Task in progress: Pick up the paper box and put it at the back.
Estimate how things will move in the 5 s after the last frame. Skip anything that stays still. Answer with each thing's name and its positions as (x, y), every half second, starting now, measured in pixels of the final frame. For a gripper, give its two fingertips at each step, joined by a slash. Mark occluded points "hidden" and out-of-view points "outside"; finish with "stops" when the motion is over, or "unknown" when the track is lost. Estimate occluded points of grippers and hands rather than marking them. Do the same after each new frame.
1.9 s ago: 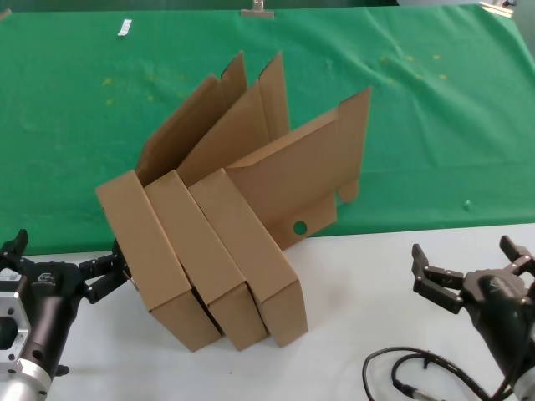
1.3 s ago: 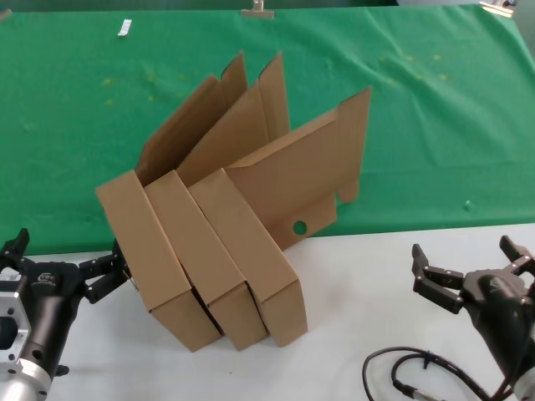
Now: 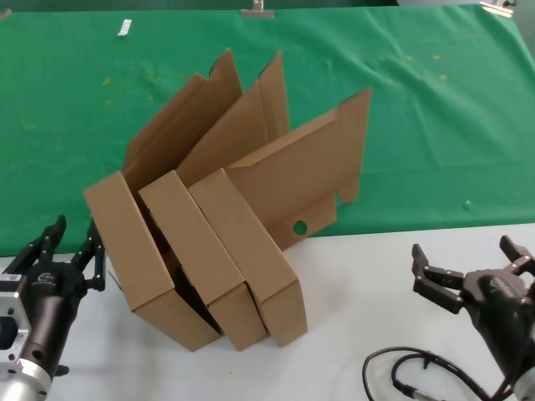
robot's left gripper: (73, 239)/(106, 240) (83, 238)/(97, 239) (87, 238)/(93, 238) (87, 238)/(94, 238) (81, 238)/(98, 239) (66, 241)/(111, 242) (48, 246)/(124, 248) (40, 249)/(129, 251) stops
robot's right gripper: (415, 253)/(503, 242) (415, 253)/(503, 242) (415, 253)/(503, 242) (415, 253)/(503, 242) (415, 253)/(503, 242) (415, 253)/(503, 242) (414, 252)/(501, 237) (434, 324)/(498, 257) outside/(416, 333) outside/(347, 307) (321, 371)/(315, 295)

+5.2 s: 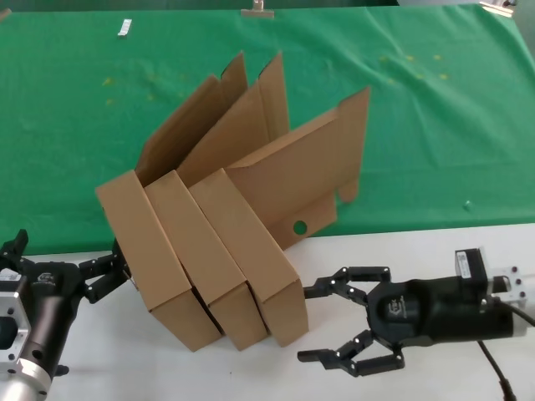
brown cardboard box with open lid: (276, 212) (276, 212) (308, 217) (436, 150) (471, 116) (483, 92) (479, 85) (464, 90) stops
robot's right gripper: (311, 360)/(307, 296) (300, 337)/(299, 309) (312, 327)/(311, 317) (407, 253)/(408, 246) (498, 105)/(500, 99) (494, 154)/(494, 148) (483, 158)/(484, 148) (448, 129)/(459, 101) (467, 63)/(529, 44) (454, 107)/(529, 103) (445, 151)/(526, 143)

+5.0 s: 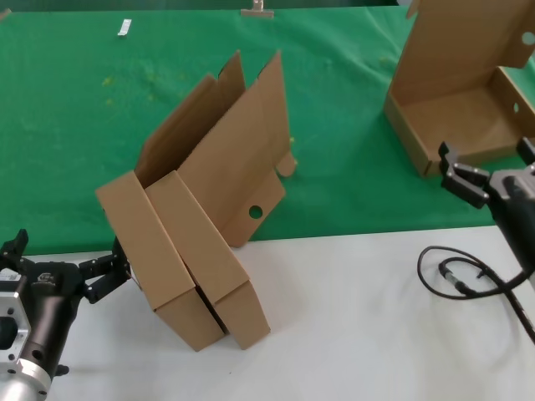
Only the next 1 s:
robot's right gripper: (445, 151)/(526, 143) (440, 188)/(521, 178) (434, 218)/(517, 206)

